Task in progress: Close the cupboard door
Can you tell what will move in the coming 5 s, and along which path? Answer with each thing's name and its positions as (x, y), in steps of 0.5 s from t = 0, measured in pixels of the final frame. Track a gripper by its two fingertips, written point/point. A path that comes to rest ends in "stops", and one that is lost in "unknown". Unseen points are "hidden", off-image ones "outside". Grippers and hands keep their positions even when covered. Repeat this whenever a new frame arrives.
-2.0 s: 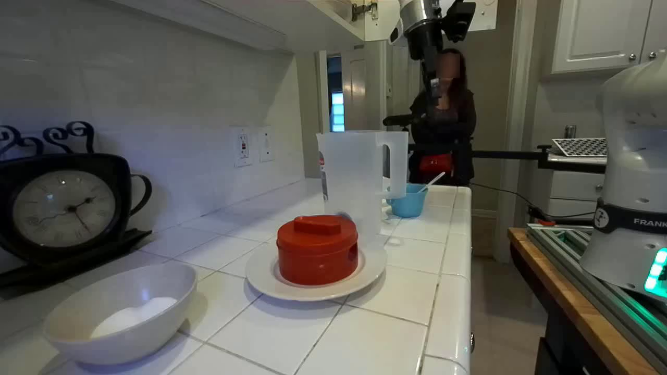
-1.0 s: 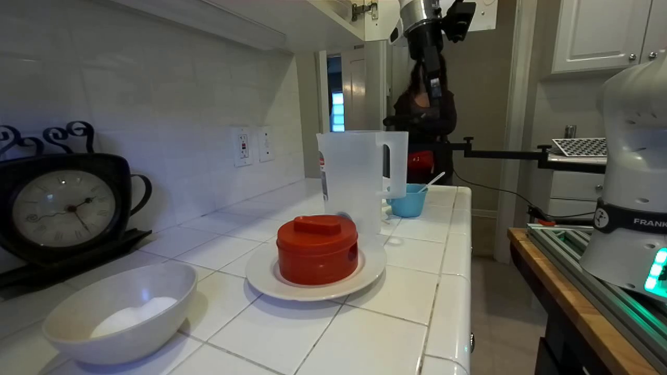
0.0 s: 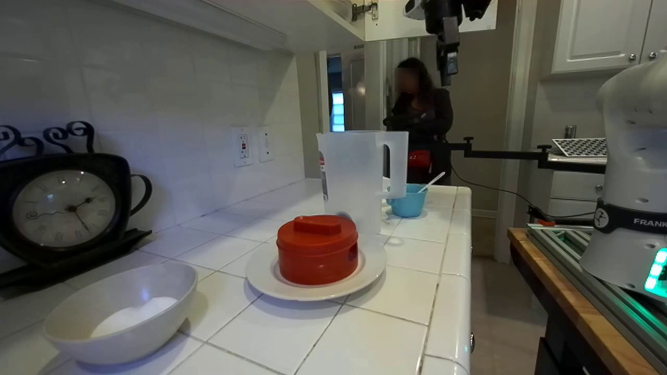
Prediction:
black robot gripper: (451, 78)/(445, 85) (477, 35)/(471, 48) (486, 11)/(481, 21) (487, 3)/(483, 10) outside outside outside outside (508, 3)/(496, 0) (500, 5)/(497, 1) (491, 7)/(499, 2)

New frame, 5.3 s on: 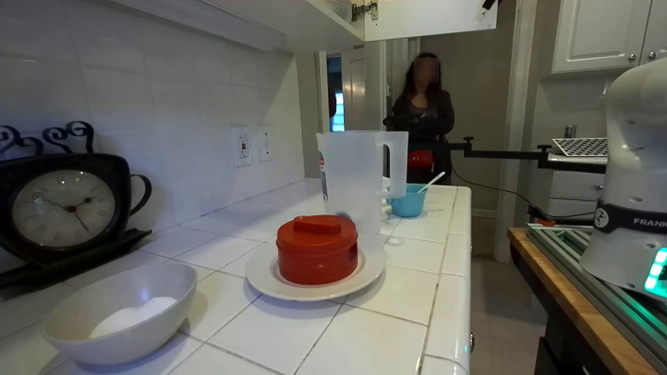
white cupboard door: (430, 17) (430, 16) (428, 15) (423, 14) (416, 14) (404, 14) (395, 14) (388, 14) (381, 15) stops

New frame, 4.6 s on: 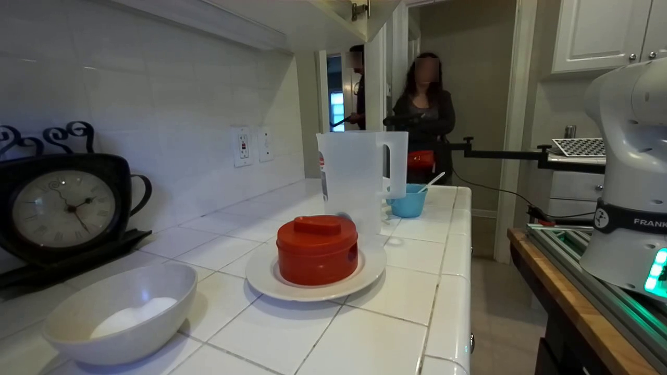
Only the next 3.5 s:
white cupboard door: (379, 15) (375, 16) (372, 17) (367, 17) (361, 15) (353, 13) stops

